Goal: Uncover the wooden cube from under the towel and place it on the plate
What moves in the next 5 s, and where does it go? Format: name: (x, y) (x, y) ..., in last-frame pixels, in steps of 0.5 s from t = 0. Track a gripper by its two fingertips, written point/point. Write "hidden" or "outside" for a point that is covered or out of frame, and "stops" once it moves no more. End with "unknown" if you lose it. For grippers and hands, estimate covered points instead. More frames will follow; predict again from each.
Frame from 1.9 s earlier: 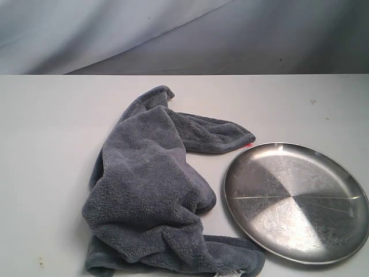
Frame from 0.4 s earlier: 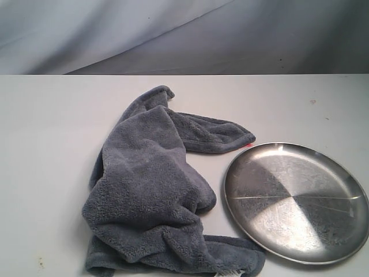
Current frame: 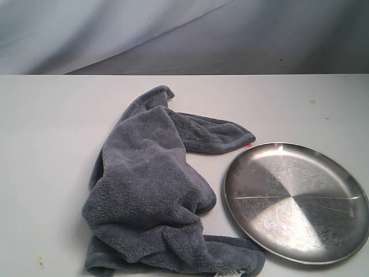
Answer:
robot's right gripper: outside outside outside outside outside outside (331, 93)/(331, 93) (209, 111)/(209, 111) (188, 141)/(192, 140) (130, 156)/(155, 133) (125, 189)/(150, 166)

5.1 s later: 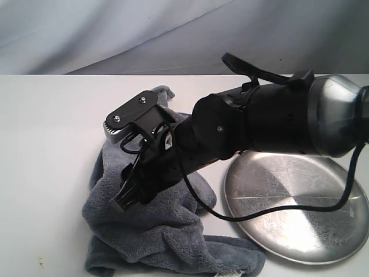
grey towel: (160, 189) (160, 189) (160, 189) (160, 189) (158, 188) (158, 190) (158, 190) (154, 184) (153, 157) (171, 115) (188, 126)
robot's right gripper: (125, 190)/(150, 167) (132, 205)/(156, 181) (138, 206)/(155, 188) (146, 197)/(146, 197) (136, 148)/(136, 148) (134, 200)/(165, 165) (155, 209)/(166, 194) (141, 159)/(143, 157) (135, 80)/(137, 78) (178, 11)/(179, 10) (207, 53)/(208, 53)

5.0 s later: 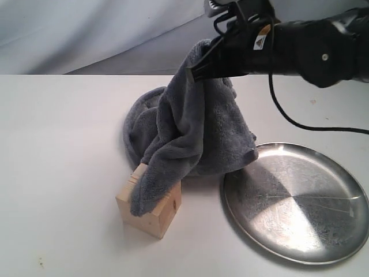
grey towel: (188, 126) (189, 118) (192, 120) (194, 123) (194, 124) (194, 125) (194, 125) (195, 125) (195, 124) (196, 125) (198, 126)
robot's right gripper: (207, 53)/(208, 53) (214, 43)/(216, 42) (232, 25)/(233, 24) (219, 70)/(221, 70) (213, 84)/(224, 78) (206, 77)/(235, 65) (158, 89)/(182, 77) (160, 134)/(180, 122) (186, 139)/(206, 132) (204, 114)/(224, 108) (202, 96)/(222, 88)

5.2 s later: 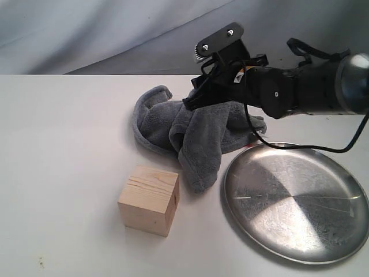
robot's right gripper: (195, 85)/(215, 73) (171, 92)/(189, 76) (150, 54)/(172, 33) (143, 62)/(164, 38) (151, 121)/(168, 95) (202, 10)/outside (301, 13)/outside outside outside (337, 87)/(364, 66) (303, 95)/(324, 79)

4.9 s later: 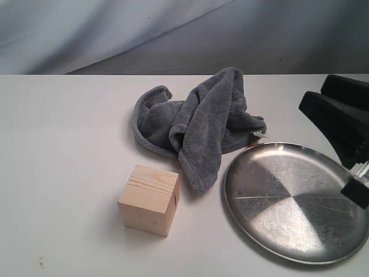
robot's right gripper: (307, 94)/(330, 77) (272, 92)/(293, 77) (255, 109)/(275, 98) (193, 141)/(211, 122) (167, 138)/(185, 113) (179, 143)/(195, 118) (165, 137)/(181, 114) (148, 132)/(172, 103) (125, 175)/(152, 133) (118, 182)/(151, 144) (123, 173)/(159, 141)

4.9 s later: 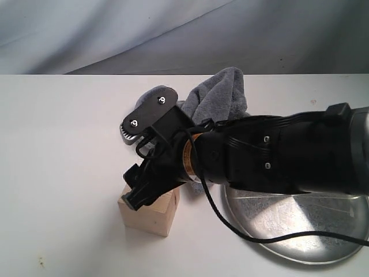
wooden cube: (149, 200) (149, 200) (149, 200) (149, 200) (149, 200) (149, 200) (148, 204) (161, 192) (187, 176) (241, 170) (271, 176)
robot's right gripper: (129, 178)/(164, 145) (110, 158)/(146, 121) (125, 165)/(150, 122) (124, 185)/(146, 146) (123, 198)/(151, 155) (131, 213)/(153, 167) (139, 225)/(155, 181) (140, 225)/(159, 183) (166, 187)/(196, 152) (214, 164)/(254, 141) (245, 186)/(288, 167)

